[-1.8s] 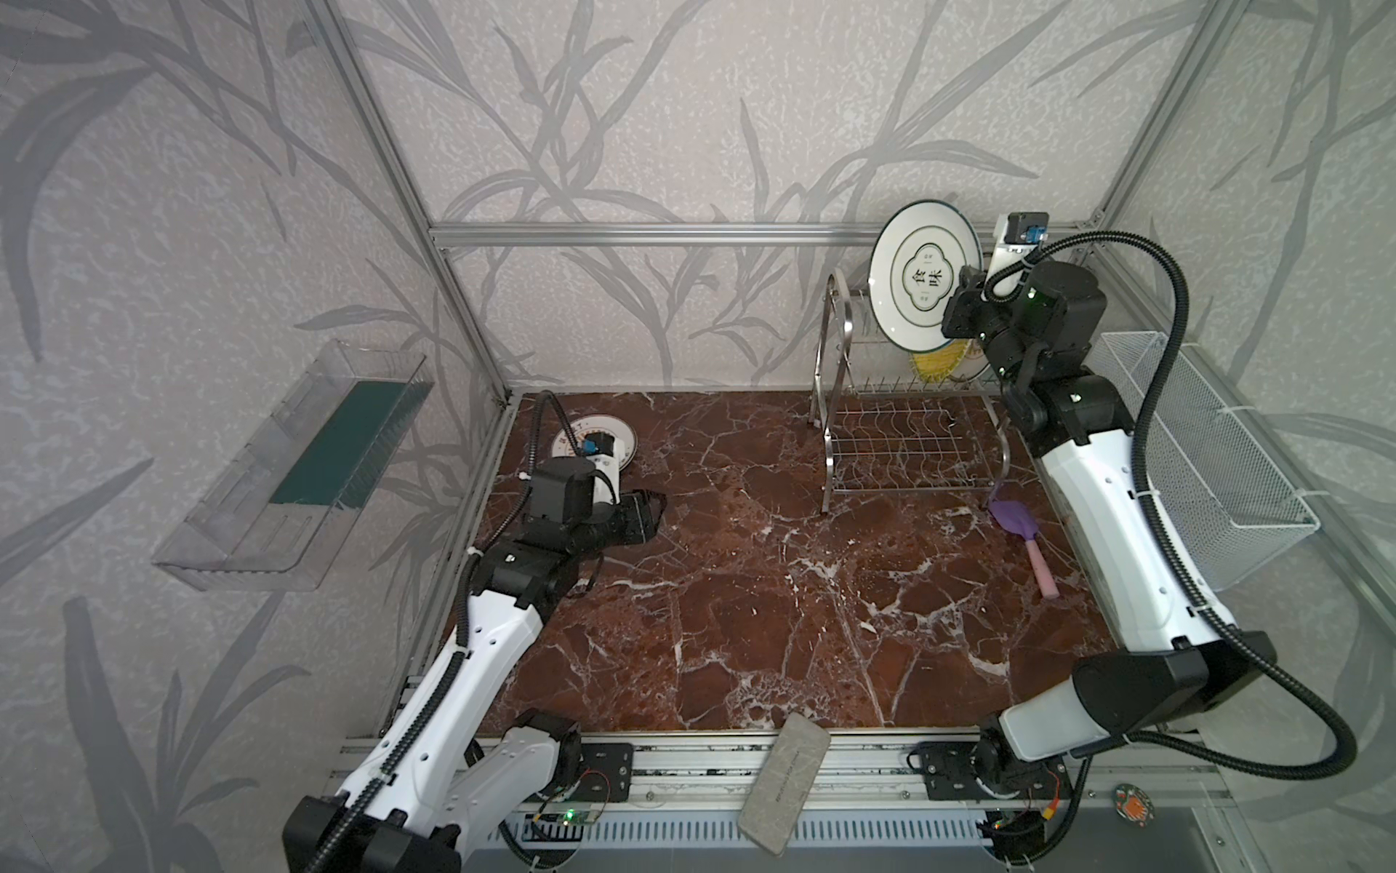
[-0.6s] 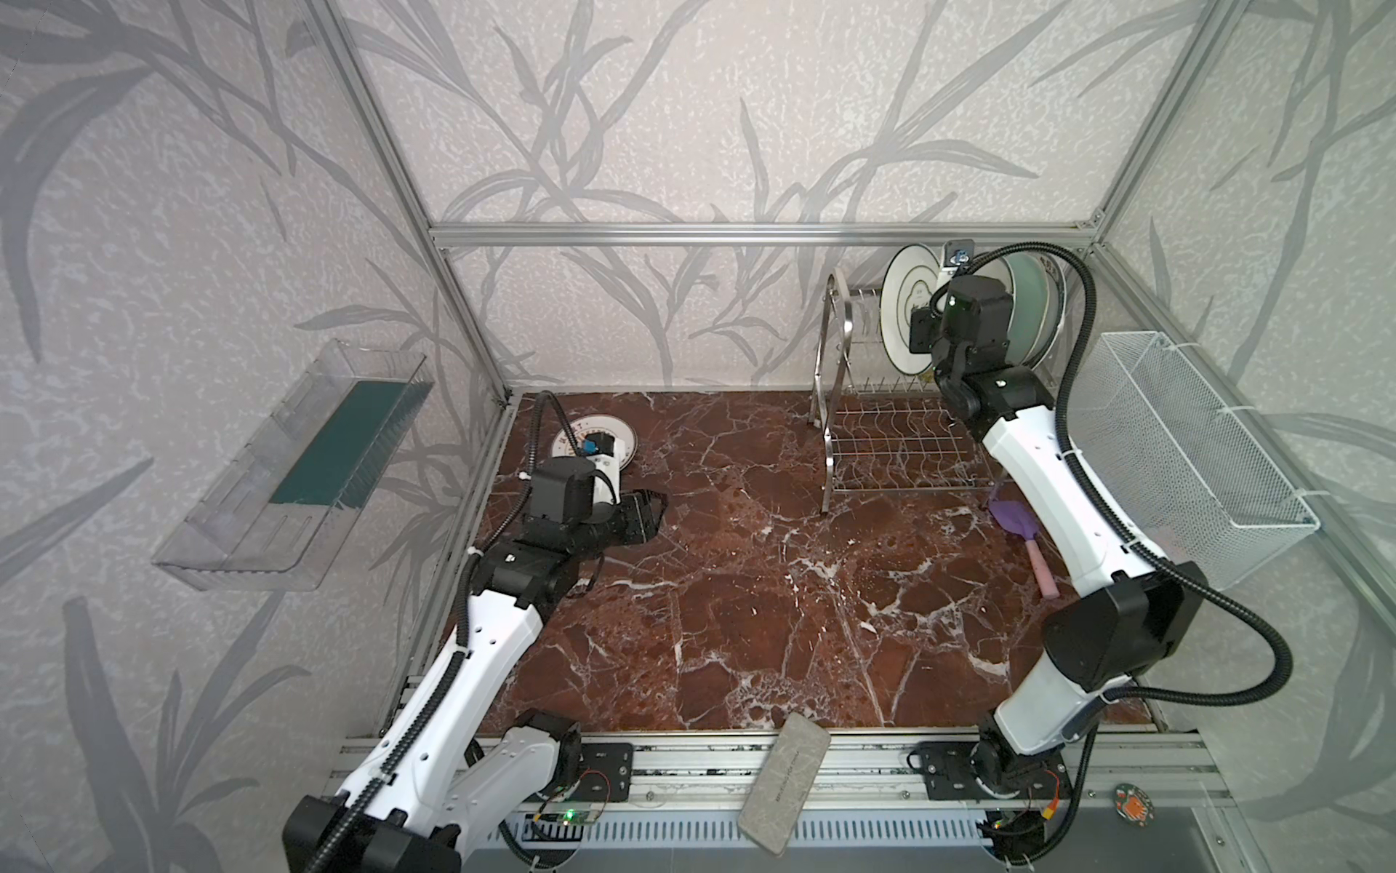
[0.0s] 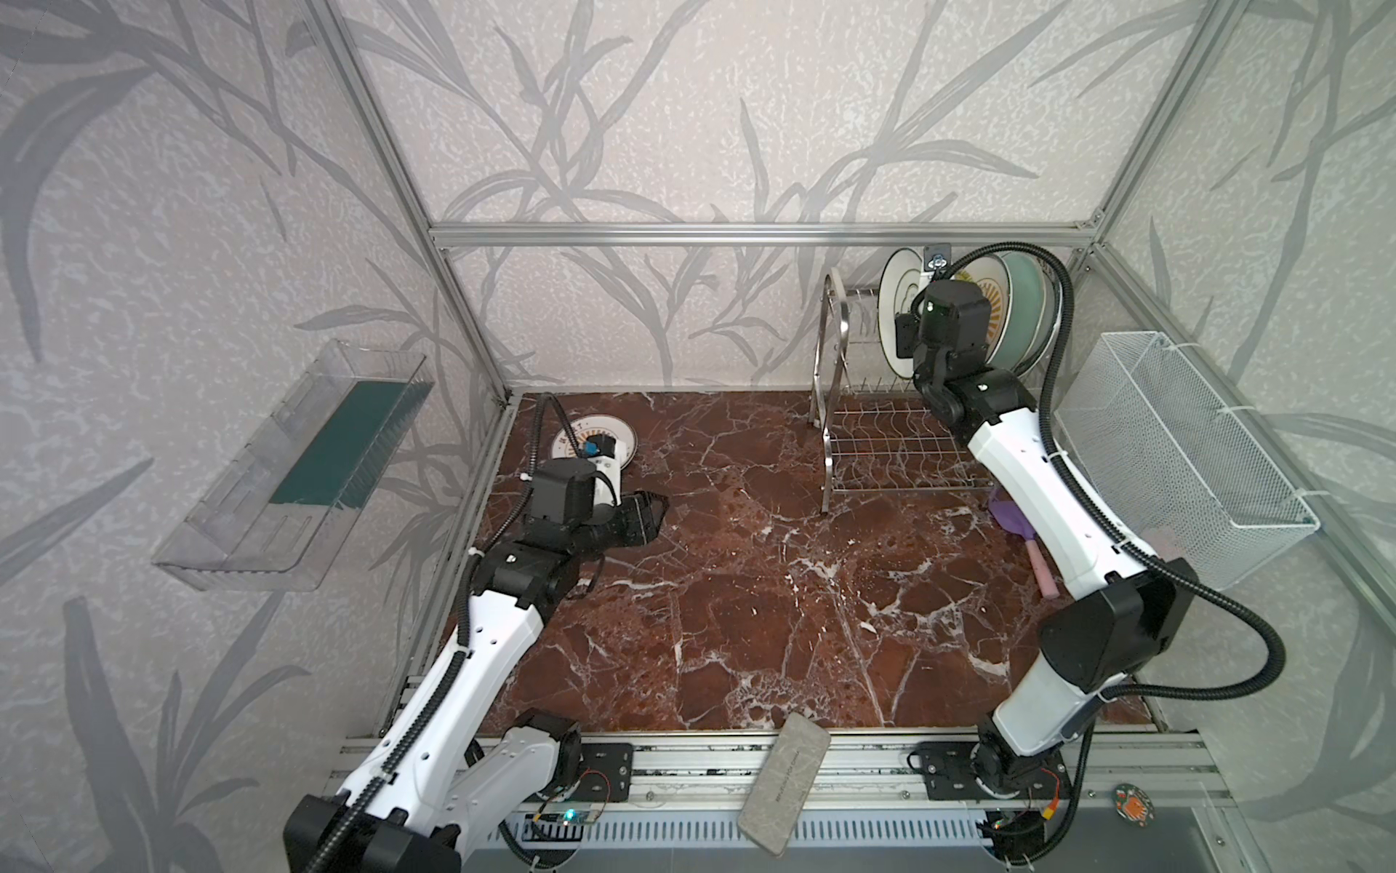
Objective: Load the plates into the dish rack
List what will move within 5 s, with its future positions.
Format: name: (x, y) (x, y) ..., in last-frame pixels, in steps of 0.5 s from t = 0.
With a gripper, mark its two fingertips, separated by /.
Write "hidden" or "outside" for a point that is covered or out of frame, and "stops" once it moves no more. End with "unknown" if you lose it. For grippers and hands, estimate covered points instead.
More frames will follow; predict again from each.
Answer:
robot's left gripper: (645, 504)/(668, 502) (645, 505)/(669, 503) (645, 505)/(668, 503) (645, 505)/(668, 503) (645, 505)/(668, 503) (645, 505)/(668, 503) (643, 506)/(666, 503) (640, 511)/(663, 505) (627, 511)/(649, 502) (605, 510)/(623, 495) (606, 509)/(619, 490)
robot's right gripper: (931, 302)/(937, 301) (924, 298)/(929, 297) (924, 307)/(930, 306) (912, 323)/(930, 322) (900, 319)/(948, 316) (904, 315)/(966, 311) (908, 363)/(964, 359) (886, 439)/(933, 436) (869, 499)/(911, 498) (863, 517)/(902, 515) (869, 520)/(909, 517)

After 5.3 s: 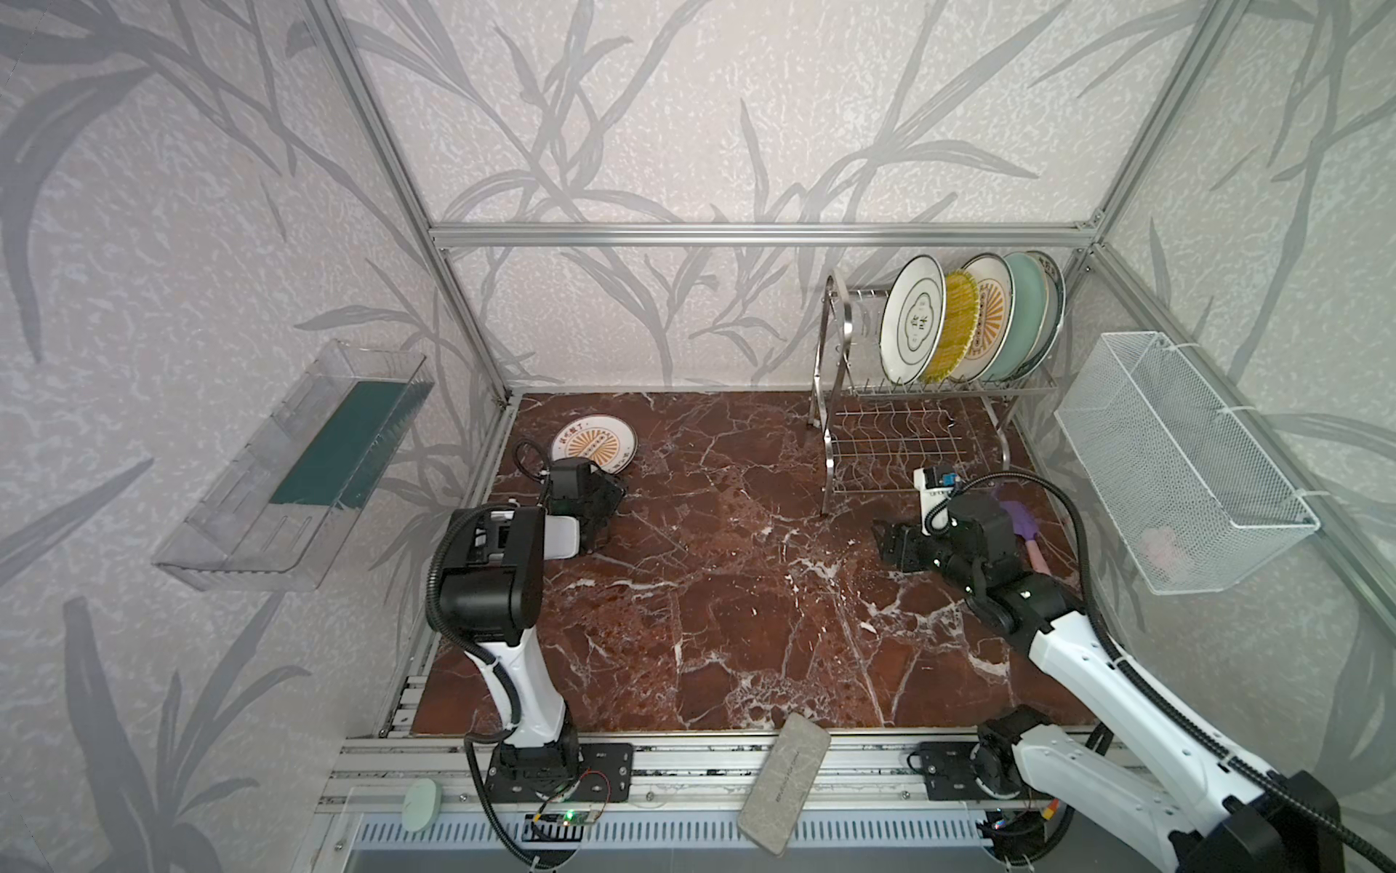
white plate with orange sunburst: (593, 445) (593, 445) (593, 443) (593, 441) (599, 440) (606, 440) (619, 447) (636, 455) (669, 469) (701, 489) (725, 508)
robot's left gripper: (608, 496)/(618, 477) (605, 482)/(611, 466) (603, 475)/(605, 466) (603, 473)/(604, 467) (604, 473)/(604, 472) (607, 476)/(607, 476) (618, 481)/(618, 481) (625, 490)/(625, 490) (652, 500)/(652, 500) (675, 516)/(675, 516) (693, 532)/(693, 532)

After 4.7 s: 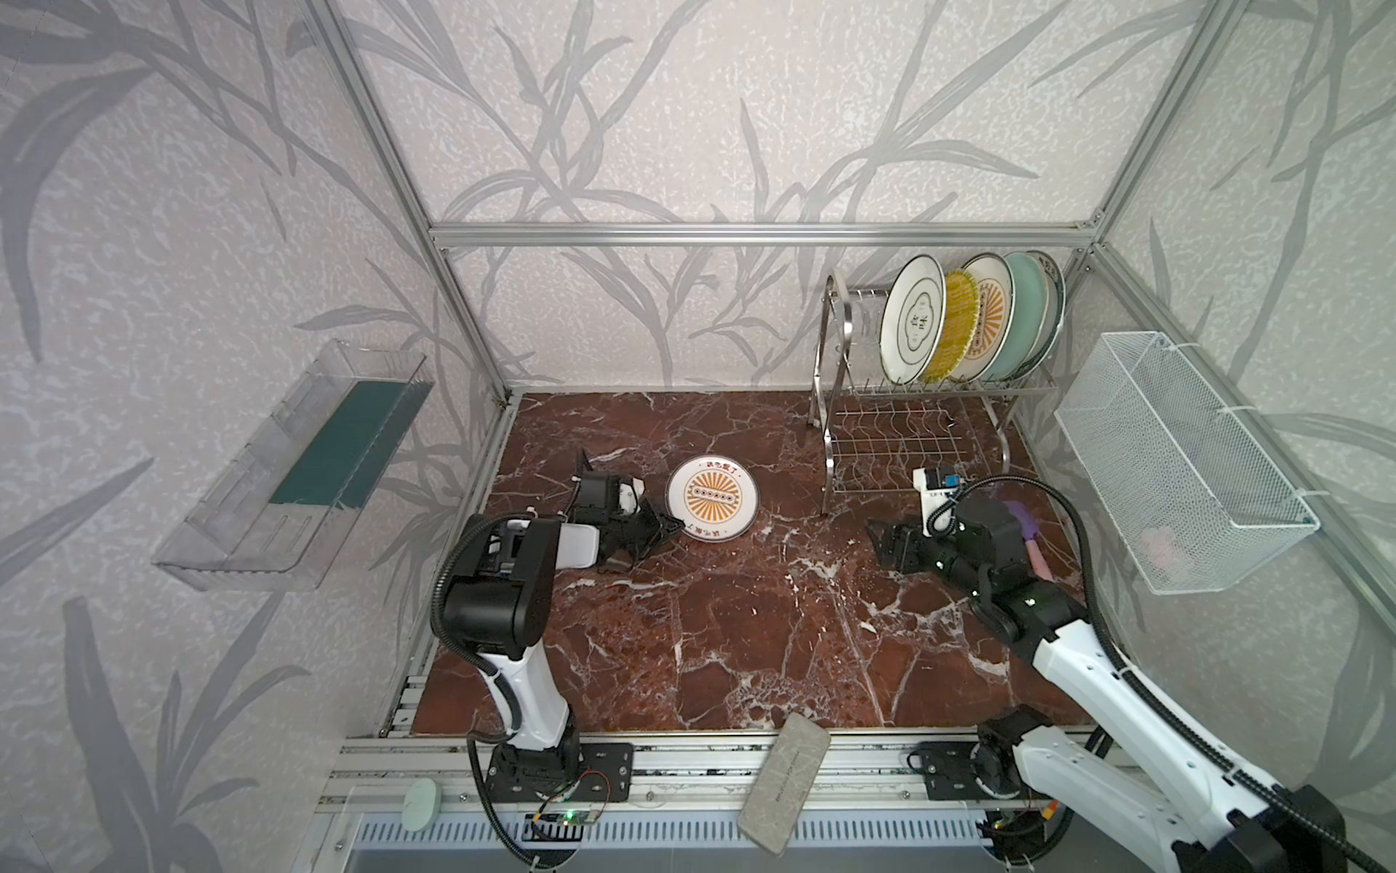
white plate with orange sunburst: (713, 498) (733, 515) (733, 517) (733, 519) (733, 519) (735, 517) (735, 515) (744, 500) (757, 506) (768, 506) (770, 505)
robot's left gripper: (683, 525)/(683, 525) (698, 538)/(698, 538) (698, 540)/(699, 540) (694, 541)/(699, 536) (695, 533)/(699, 529) (699, 526)/(699, 526) (697, 518)/(697, 518) (700, 502)/(700, 502) (711, 506)/(711, 506) (721, 505)/(721, 505) (725, 504)/(725, 504)
robot's right gripper: (866, 522)/(903, 519) (866, 521)/(903, 518) (866, 521)/(903, 518) (866, 521)/(903, 518) (864, 519)/(899, 517) (859, 523)/(893, 521) (861, 522)/(896, 520) (844, 528)/(876, 526) (823, 520)/(850, 520) (807, 509)/(826, 512) (792, 508)/(800, 509)

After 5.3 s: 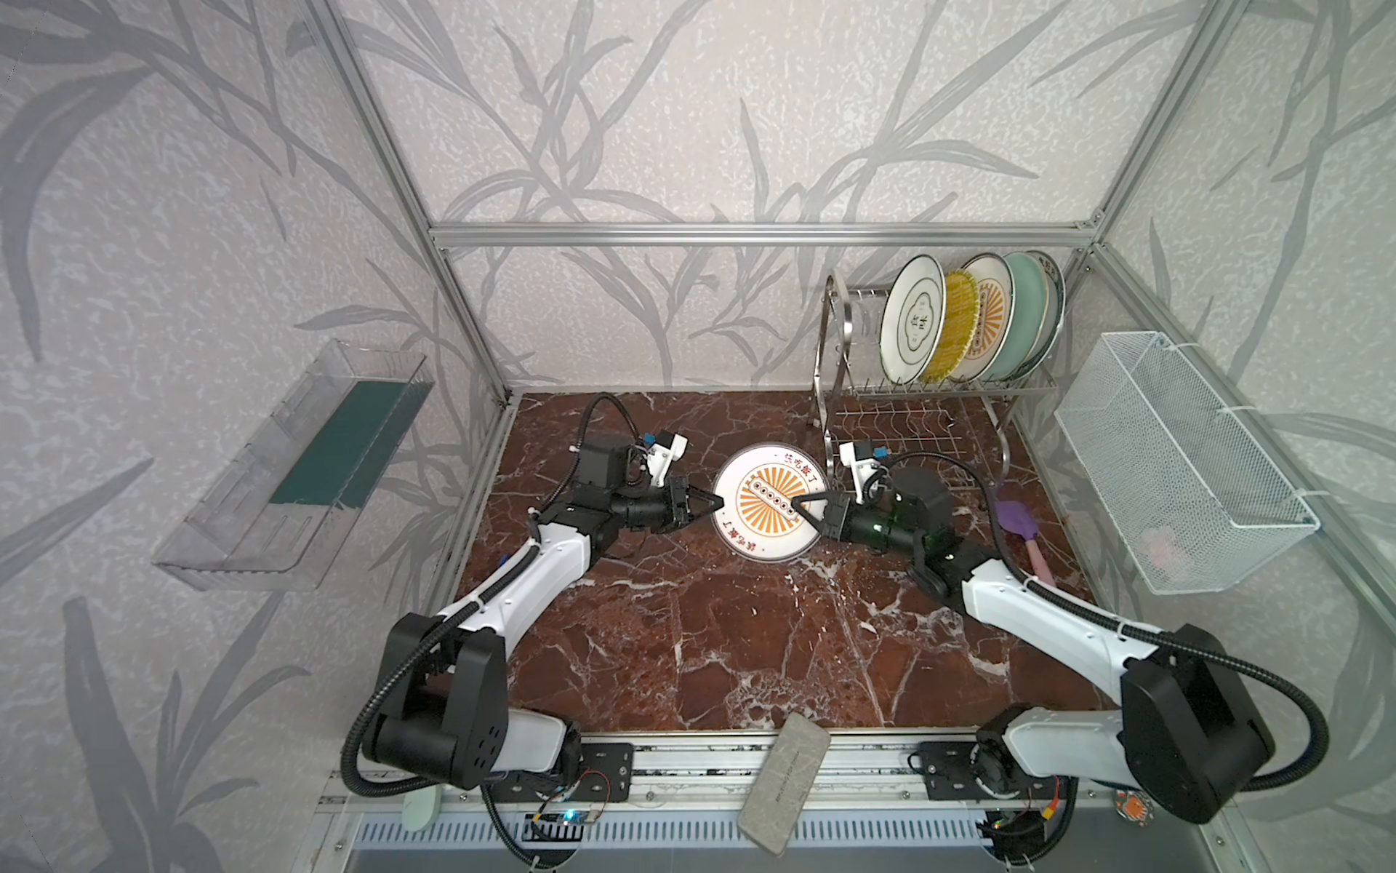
white plate with orange sunburst: (770, 502) (768, 500) (785, 483) (801, 466) (841, 407) (890, 310) (900, 278) (892, 291) (883, 309) (875, 319) (862, 310)
robot's left gripper: (724, 503)/(724, 503) (720, 505)/(721, 504) (701, 503)/(717, 499) (640, 488)/(666, 485) (616, 488)/(644, 486) (632, 494)/(657, 493) stops
robot's right gripper: (791, 503)/(795, 504) (791, 499)/(793, 500) (798, 505)/(800, 505) (814, 485)/(818, 484) (863, 410)/(867, 409) (931, 307)/(938, 306) (924, 283)/(932, 282) (918, 292)/(925, 292) (900, 313)/(906, 313) (890, 321)/(897, 321) (881, 310)/(888, 310)

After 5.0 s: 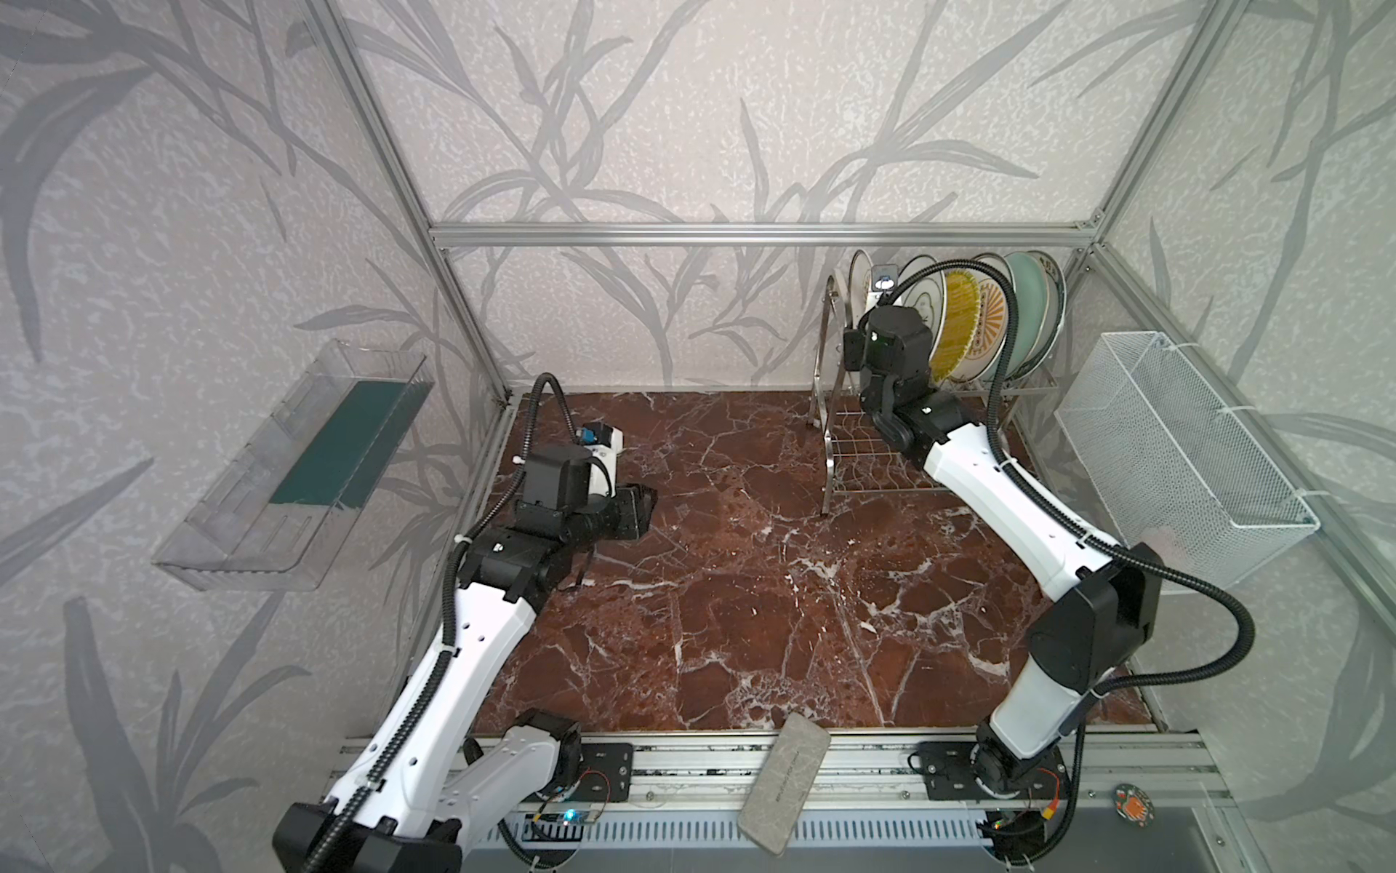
robot's right gripper: (881, 310)/(888, 310) (881, 314)/(888, 314) (879, 327)/(886, 326) (874, 327)/(892, 327) (865, 322)/(911, 320) (875, 316)/(921, 315) (882, 310)/(928, 309) (900, 295)/(949, 293) (851, 380)/(894, 371) (832, 475)/(871, 468) (852, 488)/(909, 486)

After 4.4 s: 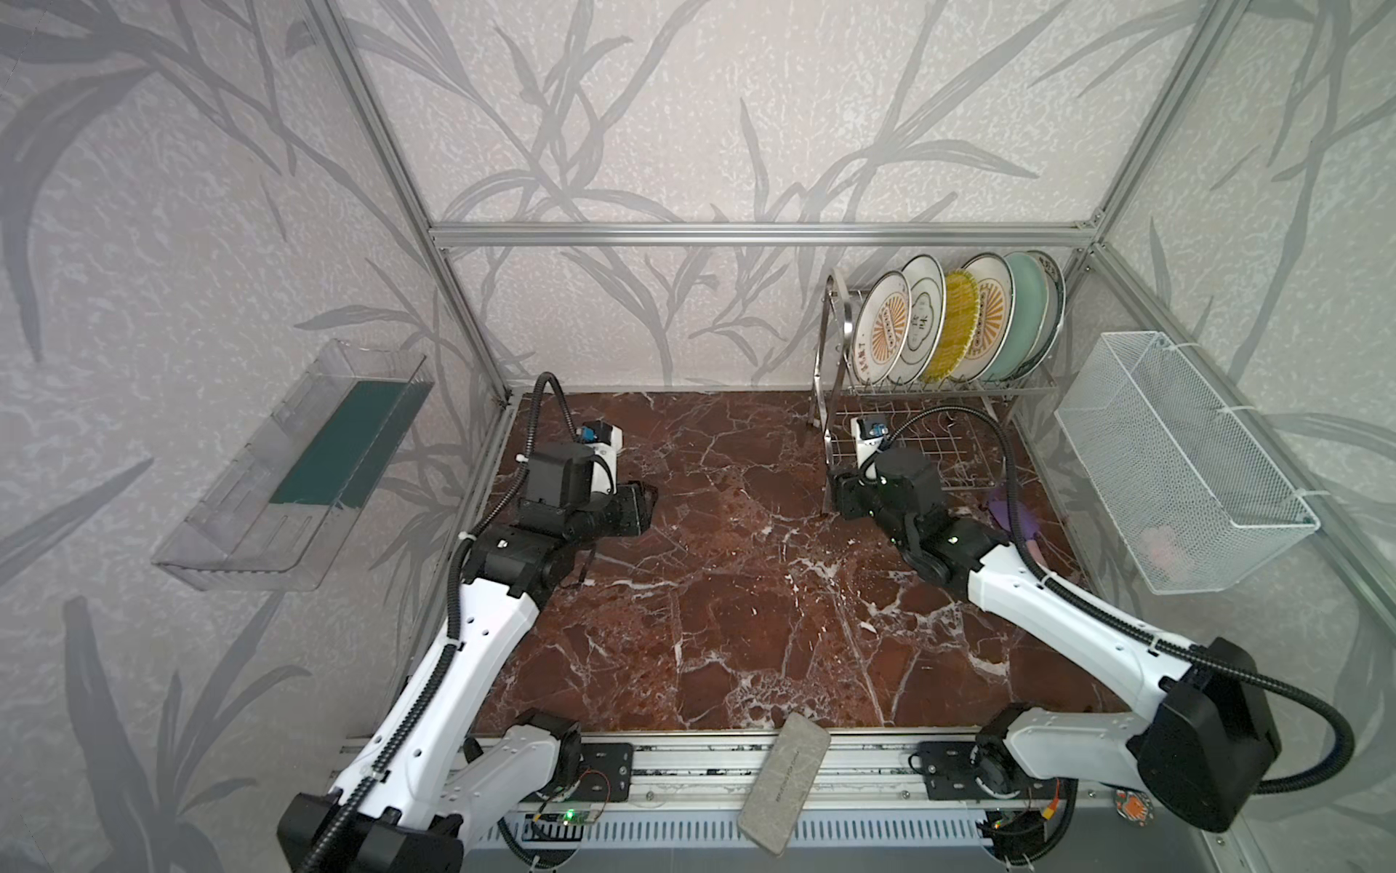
robot's left gripper: (632, 493)/(658, 492) (611, 494)/(662, 491) (597, 485)/(654, 480) (577, 475)/(634, 465) (530, 485)/(584, 464) (507, 528)/(560, 504) (532, 531)/(582, 516) (547, 508)/(596, 500) stops
robot's right gripper: (829, 466)/(867, 457) (842, 492)/(898, 488) (880, 489)/(939, 492) (921, 494)/(981, 502) (928, 500)/(987, 510) (930, 504)/(989, 513) (930, 507)/(988, 515) (931, 511)/(990, 516) (920, 518)/(978, 518) (900, 523)/(954, 518) (891, 504)/(942, 496)

